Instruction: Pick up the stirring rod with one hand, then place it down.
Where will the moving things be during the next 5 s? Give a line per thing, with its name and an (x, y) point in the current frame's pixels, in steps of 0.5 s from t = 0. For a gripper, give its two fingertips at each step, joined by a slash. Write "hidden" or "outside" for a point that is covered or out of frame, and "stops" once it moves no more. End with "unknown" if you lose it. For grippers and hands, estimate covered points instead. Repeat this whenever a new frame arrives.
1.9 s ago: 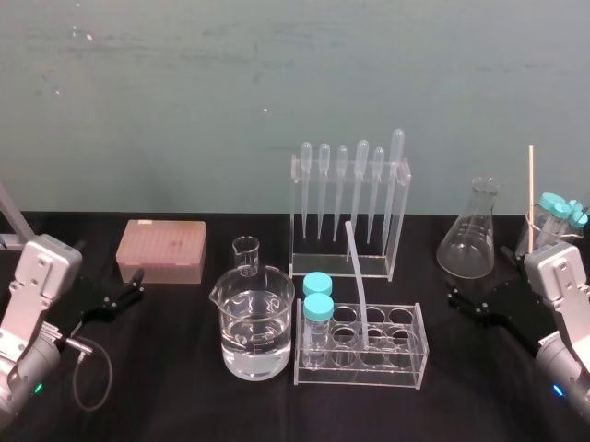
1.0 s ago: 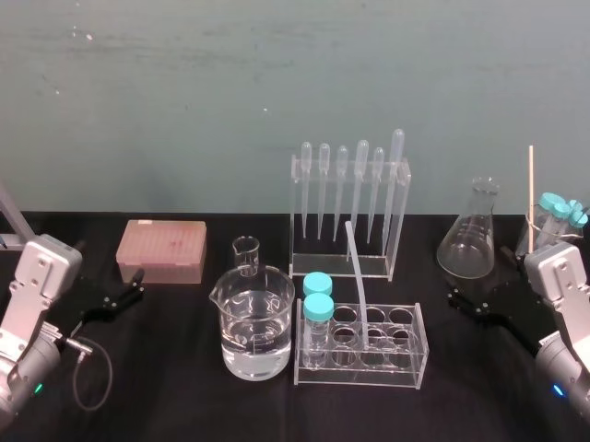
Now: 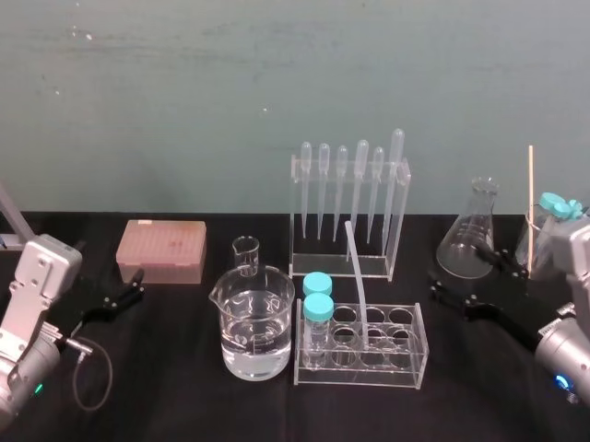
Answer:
translucent white stirring rod: (359, 285) (359, 285) (359, 285) (359, 285) (359, 285) (360, 285) (363, 274) (378, 218) (385, 207) (393, 195) (395, 194)
robot's right gripper: (428, 271)/(475, 248) (372, 272)/(410, 244) (325, 269)/(360, 238) (321, 263)/(357, 233) (328, 257)/(349, 239) (339, 251)/(345, 247) (346, 241)/(349, 238) (367, 178)/(371, 176) (381, 159)/(385, 156) (385, 152)/(389, 149) (386, 154)/(390, 151)

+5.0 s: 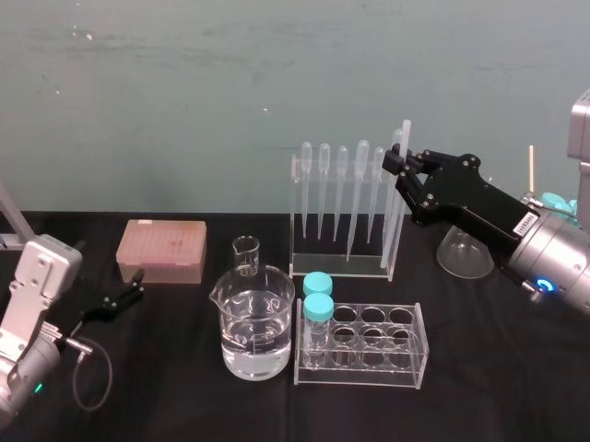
translucent white stirring rod: (395, 194) (397, 196) (397, 199) (397, 201) (396, 203) (395, 203) (394, 204) (391, 219) (384, 246) (377, 258) (377, 275)
robot's right gripper: (386, 154)/(390, 151) (388, 156)/(392, 153) (387, 159)/(391, 156) (388, 161)/(392, 158) (387, 163)/(390, 160) (386, 164)/(389, 161) (383, 164)/(387, 161) (380, 179)/(384, 176) (373, 209)/(376, 206) (364, 222)/(367, 219) (364, 240)/(368, 237)

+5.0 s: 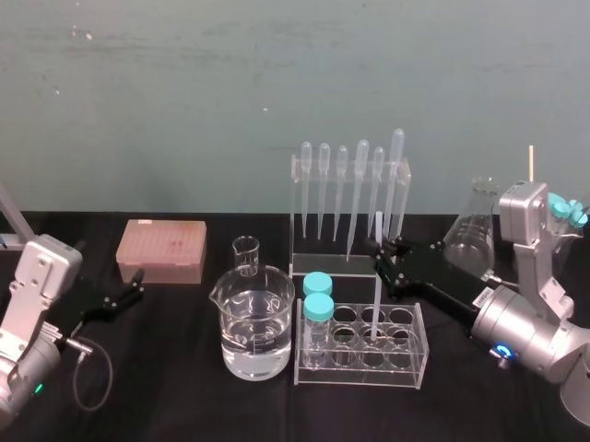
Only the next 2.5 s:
translucent white stirring rod: (377, 275) (375, 290) (374, 290) (363, 291) (357, 291) (357, 291)
robot's right gripper: (364, 240)/(368, 237) (361, 255)/(365, 252) (360, 255)/(365, 251) (349, 259)/(371, 242) (341, 266)/(379, 237) (449, 241)/(502, 231)

